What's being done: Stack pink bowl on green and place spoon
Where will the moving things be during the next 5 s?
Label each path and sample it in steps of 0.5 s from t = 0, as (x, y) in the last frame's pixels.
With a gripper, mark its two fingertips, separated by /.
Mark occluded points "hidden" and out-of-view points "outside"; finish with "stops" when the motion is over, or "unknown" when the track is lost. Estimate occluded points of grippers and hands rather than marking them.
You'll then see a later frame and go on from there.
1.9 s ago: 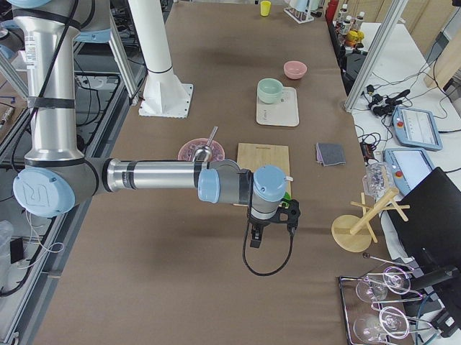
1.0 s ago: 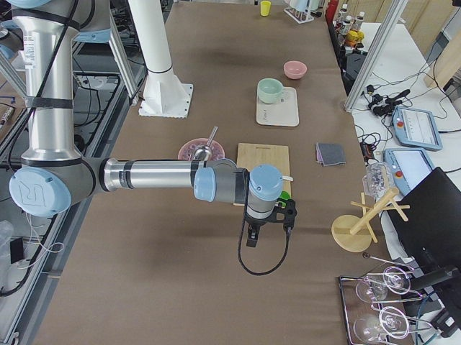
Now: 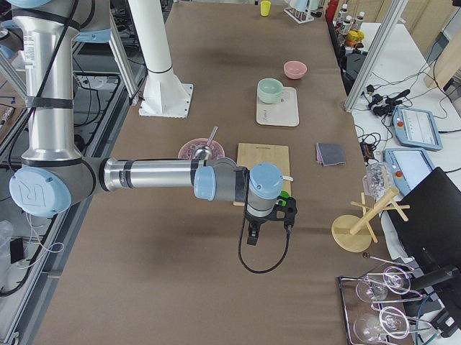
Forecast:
robot's left gripper: outside/(254, 5) outside/(255, 5) outside/(255, 5) outside/(255, 5) outside/(255, 5) outside/(256, 5) outside/(256, 5) outside/(256, 5) outside/(256, 5) outside/(263, 4) (280, 14)/(279, 20)

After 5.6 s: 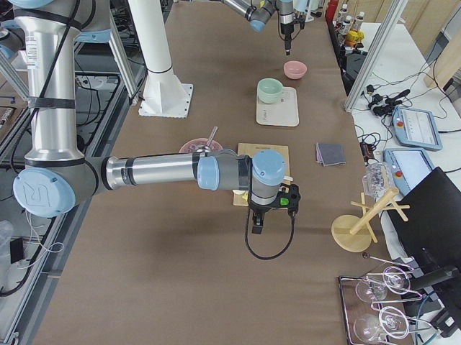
small pink bowl: (295, 70) (295, 70) (295, 70) (295, 68) (298, 64) (301, 57) (304, 50) stops
white spoon: (275, 177) (275, 177) hidden hidden hidden (275, 177) (275, 177) (275, 177) (275, 177) (277, 174) (281, 169)
robot's left gripper: (288, 47)/(287, 53) (289, 59)/(289, 64) (290, 61)/(291, 65) (290, 62)/(291, 65) (291, 63)/(291, 63) (298, 50)/(298, 50) (300, 45)/(300, 45) stops
robot's right gripper: (259, 203)/(257, 228) (258, 202)/(256, 227) (259, 200)/(257, 225) (270, 179)/(268, 201) (276, 157)/(274, 177) (279, 142)/(277, 160) (282, 159)/(281, 176) (279, 168)/(279, 183) (279, 171)/(278, 183) (278, 172)/(278, 183) (278, 175)/(278, 181)

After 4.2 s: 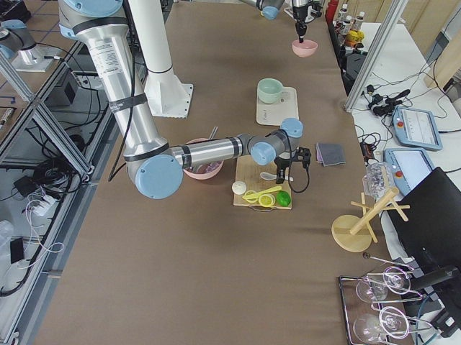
small pink bowl: (305, 48) (304, 47) (304, 46) (303, 45) (289, 60) (279, 72) (276, 77) (272, 82) (270, 85) stops
white spoon: (275, 177) (279, 171) (282, 166) (286, 160) (290, 145) (293, 134) (293, 130) (293, 126) (293, 123) (291, 119) (287, 103)
robot's left gripper: (300, 42)/(300, 43) (300, 43)/(300, 43) (300, 42)/(300, 42) (299, 40)/(299, 40) (287, 52)/(287, 52) (274, 69)/(274, 69) (269, 76)/(269, 76) (267, 79)/(268, 79) (268, 79)/(268, 79) (269, 75)/(272, 78) (279, 61)/(283, 64)
robot's right gripper: (278, 172)/(278, 183) (278, 174)/(278, 181) (280, 174)/(280, 177) (289, 161)/(288, 164) (294, 145)/(294, 148) (296, 132)/(296, 136) (296, 127)/(296, 131) (296, 124)/(296, 127) (296, 124)/(295, 127) (294, 121)/(294, 125) (291, 108)/(291, 111)

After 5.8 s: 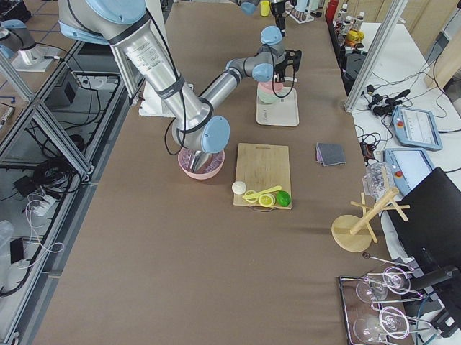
white spoon: (280, 78) (278, 82) (277, 86) stops
robot's left gripper: (279, 33)/(282, 37) (277, 24)/(278, 28) (277, 24)/(278, 28) (276, 18)/(278, 23) (272, 6)/(273, 11) (266, 4)/(267, 10) (262, 6)/(263, 13) outside/(258, 5) outside outside/(258, 2) outside/(255, 1)
robot's right gripper: (283, 78)/(283, 81) (283, 77)/(282, 81) (283, 70)/(280, 83) (292, 85)/(290, 101) (293, 138)/(298, 153) (267, 193)/(270, 215) (248, 218)/(249, 243) (245, 220)/(245, 246) (246, 219)/(246, 245) stops

